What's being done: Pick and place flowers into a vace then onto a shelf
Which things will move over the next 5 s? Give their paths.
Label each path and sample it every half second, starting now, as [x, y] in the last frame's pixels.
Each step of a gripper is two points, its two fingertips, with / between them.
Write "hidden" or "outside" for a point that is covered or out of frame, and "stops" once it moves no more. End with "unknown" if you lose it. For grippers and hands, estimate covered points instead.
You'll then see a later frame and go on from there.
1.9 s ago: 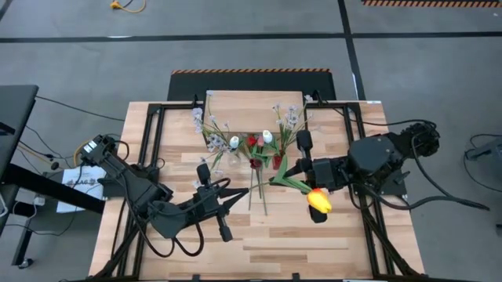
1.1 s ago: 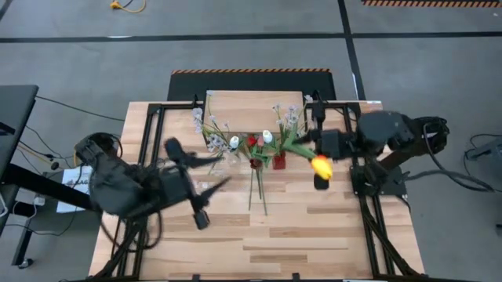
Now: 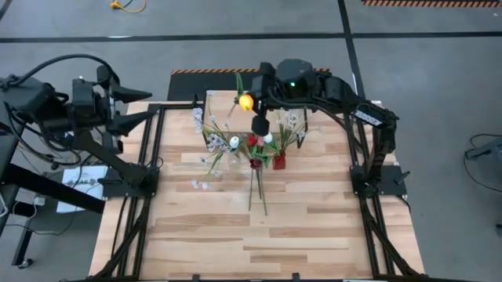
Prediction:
yellow tulip: [240, 103] [239, 109] [230, 123] [223, 136] [221, 142] [224, 150] stops
robot's left gripper: [152, 94]/[154, 111] [148, 100]/[150, 115] [158, 110]/[159, 124] [159, 112]/[160, 126] [159, 112]/[160, 126] [159, 112]/[160, 126] [161, 113]/[162, 128] [171, 123]/[171, 138] [171, 124]/[171, 138] [155, 133]/[151, 147] [150, 136]/[145, 150]
robot's right gripper: [235, 102]/[235, 102] [233, 110]/[233, 110] [226, 128]/[226, 128] [221, 133]/[221, 133] [224, 140]/[225, 137] [230, 147]/[230, 137] [240, 138]/[240, 127] [267, 111]/[269, 103] [294, 143]/[298, 137] [277, 173]/[283, 170] [265, 204]/[272, 202]

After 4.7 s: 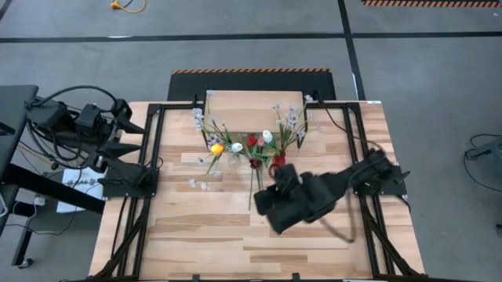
robot's left gripper: [150, 134]/[145, 148] [150, 137]/[145, 151] [150, 138]/[145, 152] [151, 138]/[146, 152] [151, 139]/[145, 152] [151, 139]/[145, 152] [151, 139]/[145, 152] [151, 139]/[145, 152] [151, 142]/[145, 155] [150, 146]/[143, 159] [149, 148]/[141, 161]
robot's right gripper: [269, 187]/[275, 184] [261, 212]/[267, 210] [254, 213]/[260, 211] [255, 216]/[260, 213] [258, 214]/[263, 211] [262, 218]/[267, 215] [260, 218]/[263, 216] [263, 224]/[263, 224] [277, 254]/[277, 254] [260, 217]/[266, 215] [258, 212]/[263, 210]

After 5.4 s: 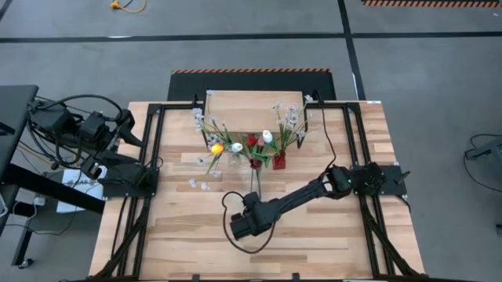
pink tulip: [260, 170] [259, 170] [259, 170] [257, 171] [264, 201] [258, 210] [248, 212] [225, 221] [195, 197] [166, 158] [152, 132]
robot's left gripper: [149, 148]/[141, 161] [149, 148]/[141, 161] [149, 148]/[142, 161] [149, 148]/[142, 161] [149, 148]/[142, 161] [149, 150]/[141, 163] [153, 152]/[145, 165] [158, 144]/[152, 157] [153, 134]/[146, 148] [164, 136]/[157, 153] [187, 136]/[181, 155]
robot's right gripper: [252, 212]/[257, 210] [256, 210]/[262, 208] [260, 213]/[265, 211] [262, 222]/[262, 221] [275, 256]/[275, 256] [288, 260]/[288, 260] [290, 259]/[290, 259] [291, 255]/[291, 255] [274, 218]/[274, 218] [246, 175]/[246, 175] [229, 157]/[229, 157]

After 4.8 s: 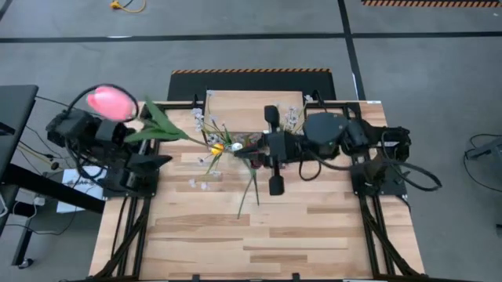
pink tulip: [157, 125] [145, 143] [144, 136] [142, 135] [145, 126] [152, 118] [193, 115] [251, 122] [279, 132] [280, 139] [285, 132]
robot's left gripper: [179, 137]/[173, 155] [194, 136]/[188, 155] [200, 144]/[193, 163] [196, 139]/[192, 154] [194, 143]/[194, 143] [197, 142]/[197, 142] [233, 140]/[233, 140] [272, 143]/[272, 143] [290, 154]/[290, 154] stops
robot's right gripper: [236, 155]/[236, 155] [224, 161]/[224, 161] [224, 160]/[224, 160] [224, 160]/[224, 160] [224, 159]/[224, 159] [234, 154]/[234, 145] [277, 130]/[280, 118] [309, 121]/[311, 109] [289, 137]/[290, 123] [282, 150]/[280, 136] [291, 152]/[290, 138]

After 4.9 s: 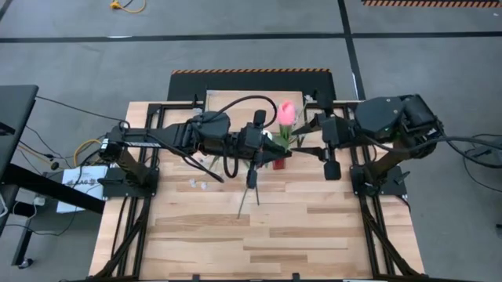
pink tulip: [285, 132] [284, 135] [286, 138] [298, 131] [309, 107] [302, 120] [299, 130] [290, 134] [282, 139] [280, 147] [279, 152]
robot's left gripper: [291, 154]/[291, 154] [291, 150]/[291, 150] [291, 150]/[291, 152] [285, 140]/[285, 151] [230, 114]/[229, 132] [166, 103]/[162, 122] [168, 109]/[163, 127] [173, 111]/[169, 129] stops
robot's right gripper: [291, 150]/[290, 136] [284, 149]/[283, 137] [270, 150]/[270, 149] [283, 133]/[283, 133] [299, 108]/[299, 108] [282, 124]/[282, 124] [285, 134]/[285, 134] [276, 133]/[276, 133] [272, 140]/[272, 140] [272, 152]/[276, 149] [277, 160]/[284, 153]

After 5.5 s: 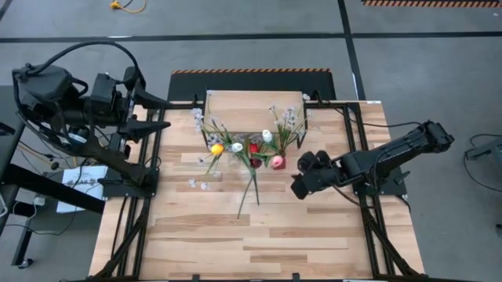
robot's left gripper: [174, 107]/[171, 124] [166, 115]/[163, 131] [155, 116]/[151, 132] [145, 117]/[141, 133] [142, 119]/[137, 135] [142, 121]/[136, 137] stops
robot's right gripper: [292, 176]/[297, 169] [288, 203]/[294, 198] [250, 205]/[257, 203] [233, 207]/[240, 204] [237, 205]/[245, 202] [243, 201]/[247, 201] [246, 201]/[246, 201] [240, 201]/[244, 200] [240, 198]/[245, 197] [241, 203]/[242, 203] [243, 201]/[243, 201]

